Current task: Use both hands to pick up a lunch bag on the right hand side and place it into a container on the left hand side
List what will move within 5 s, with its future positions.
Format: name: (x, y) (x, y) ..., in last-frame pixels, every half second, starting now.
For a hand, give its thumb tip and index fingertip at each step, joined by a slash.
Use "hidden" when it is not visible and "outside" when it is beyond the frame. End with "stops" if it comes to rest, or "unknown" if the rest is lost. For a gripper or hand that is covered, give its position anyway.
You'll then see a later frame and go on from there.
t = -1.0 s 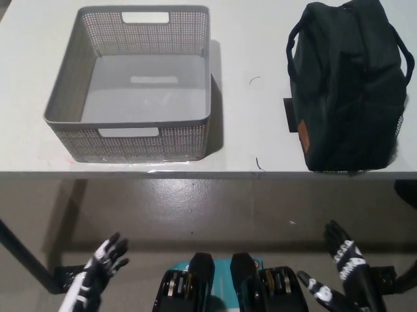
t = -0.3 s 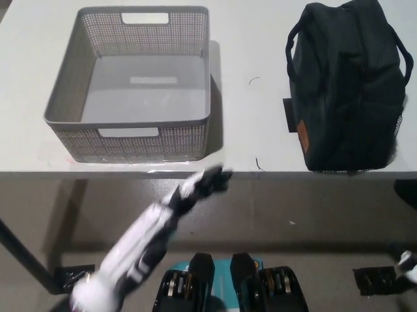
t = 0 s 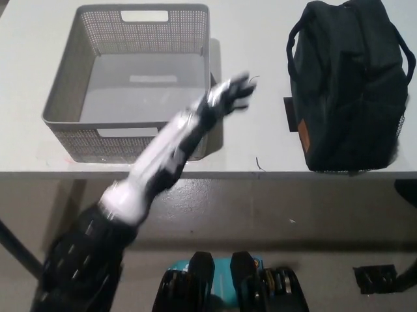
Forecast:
dark lunch bag: (349, 84) (349, 84) (349, 84) (349, 84) (349, 84) (346, 81) (334, 75) (315, 71) (302, 68) (314, 66) (335, 44)
left hand: (207, 111)/(247, 75) (222, 0)/(246, 0) (225, 0)/(248, 0) (245, 5)/(266, 7) (292, 28)/(280, 34) (299, 48)/(285, 51) (296, 63)/(285, 67) (292, 64)/(279, 70) (279, 57)/(268, 64) (291, 47)/(281, 57) (316, 13)/(306, 23)
right hand: outside outside outside outside (404, 41)/(416, 25) (387, 53)/(411, 35) (370, 55)/(391, 40) (340, 59)/(363, 43) (309, 59)/(345, 39) (315, 51)/(360, 36) (338, 19)/(389, 12)

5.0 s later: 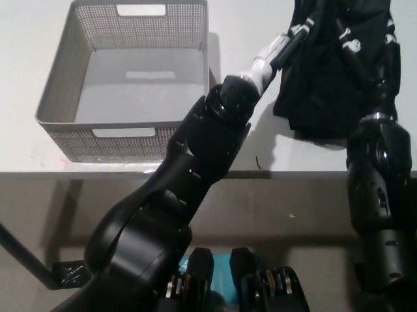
dark lunch bag: (335, 44) (299, 8) (218, 3) (153, 10) (117, 24) (107, 46) (95, 53) (107, 52) (125, 51) (119, 52) (119, 52)
left hand: (316, 13)/(306, 23) (270, 0)/(259, 0) (162, 0)/(150, 0) (95, 0)/(87, 0) (62, 0)/(58, 0) (58, 41)/(63, 27) (59, 87)/(60, 71) (60, 177)/(67, 144) (65, 262)/(93, 207) (95, 286)/(126, 238) (135, 286)/(158, 241)
right hand: (338, 19)/(389, 12) (319, 0)/(366, 0) (233, 0)/(273, 0) (143, 0)/(187, 0) (93, 0)/(138, 0) (113, 50)/(137, 3) (185, 124)/(188, 71) (208, 190)/(206, 128) (212, 259)/(208, 169) (225, 309)/(223, 220) (214, 297)/(242, 244)

